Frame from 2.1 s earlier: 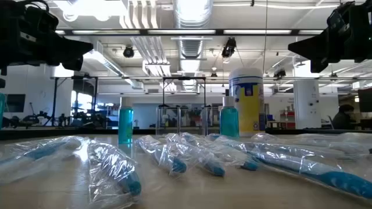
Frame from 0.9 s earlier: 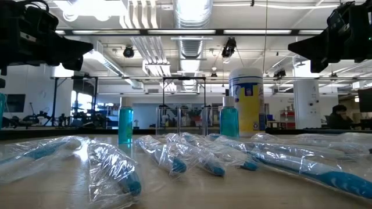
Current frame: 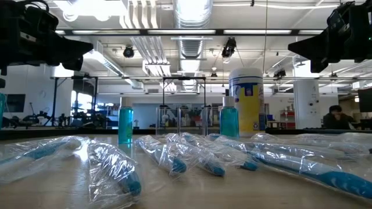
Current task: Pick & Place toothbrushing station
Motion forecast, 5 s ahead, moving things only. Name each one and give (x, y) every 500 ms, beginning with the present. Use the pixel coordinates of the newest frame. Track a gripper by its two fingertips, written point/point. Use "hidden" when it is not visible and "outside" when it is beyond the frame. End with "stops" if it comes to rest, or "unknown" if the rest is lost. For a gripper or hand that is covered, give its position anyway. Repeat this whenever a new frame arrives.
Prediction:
robot's left gripper: (89, 52)/(89, 52) (89, 52)/(89, 52) (89, 52)/(89, 52) (90, 48)/(89, 48) (90, 47)/(89, 47) (90, 45)/(89, 44) (91, 26)/(91, 26) (103, 26)/(103, 25) (113, 23)/(113, 23) (119, 15)/(119, 15) (129, 18)/(128, 18)

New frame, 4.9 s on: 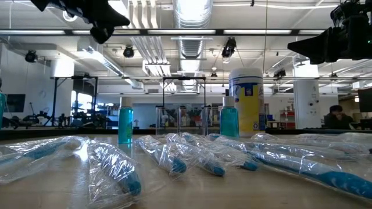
robot's left gripper: (127, 18)/(127, 18) (137, 24)/(137, 24) (142, 35)/(142, 35) (140, 46)/(140, 46) (137, 60)/(137, 60) (134, 69)/(134, 68) (127, 73)/(132, 68) (119, 78)/(127, 72) (121, 94)/(129, 90) (122, 100)/(130, 98) (122, 102)/(131, 100)

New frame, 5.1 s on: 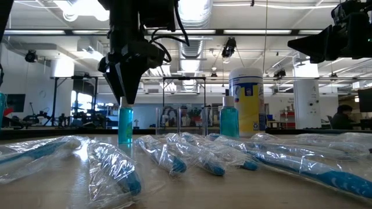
small blue mouthwash bottle: (126, 121) (126, 121) (125, 118) (126, 105) (128, 76) (117, 58) (110, 47) (113, 42) (121, 39) (124, 37) (123, 44)
robot's left gripper: (123, 103)/(131, 101) (125, 103)/(130, 102) (126, 103)/(129, 102) (133, 80)/(133, 78) (126, 59)/(124, 56) (114, 43)/(110, 39) (103, 32)/(99, 28) (102, 23)/(98, 19) (108, 31)/(104, 26) (110, 32)/(106, 27) (109, 38)/(105, 33)

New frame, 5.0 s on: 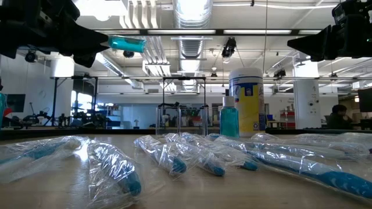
small blue mouthwash bottle: (123, 44) (124, 44) (141, 26) (163, 32) (176, 44) (184, 71) (188, 88) (191, 95) (189, 103) (188, 114) (187, 120)
robot's left gripper: (109, 38)/(105, 33) (111, 39)/(107, 34) (127, 18)/(126, 13) (152, 24)/(153, 20) (166, 36)/(166, 33) (177, 60)/(175, 59) (183, 75)/(180, 76) (185, 78)/(182, 79) (184, 89)/(181, 90) (184, 100)/(180, 102) (183, 105)/(179, 106)

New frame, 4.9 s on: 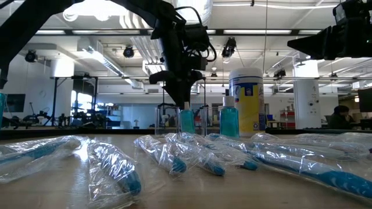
robot's left gripper: (183, 105)/(180, 106) (184, 104)/(180, 106) (185, 104)/(180, 106) (186, 104)/(180, 106) (186, 99)/(180, 102) (172, 78)/(168, 75) (150, 31)/(149, 31) (118, 30)/(118, 30) (109, 51)/(109, 51) (106, 62)/(106, 62) (103, 79)/(103, 79)

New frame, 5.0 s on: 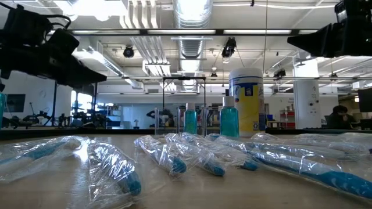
small blue mouthwash bottle: (229, 121) (229, 121) (229, 121) (229, 121) (229, 121) (229, 121) (229, 121) (229, 121) (229, 121) (224, 92) (219, 63)
robot's left gripper: (103, 79)/(103, 79) (107, 63)/(107, 62) (108, 63)/(107, 62) (107, 65)/(107, 64) (107, 65)/(107, 65) (105, 73)/(105, 71) stops
robot's right gripper: (287, 41)/(287, 41) (285, 40)/(285, 40) (279, 26)/(279, 26) (254, 39)/(254, 39) (233, 33)/(231, 38) (225, 73)/(223, 78) (229, 88)/(227, 91) (225, 97)/(223, 100) (226, 102)/(224, 104) (229, 106)/(228, 107) (218, 67)/(217, 70)

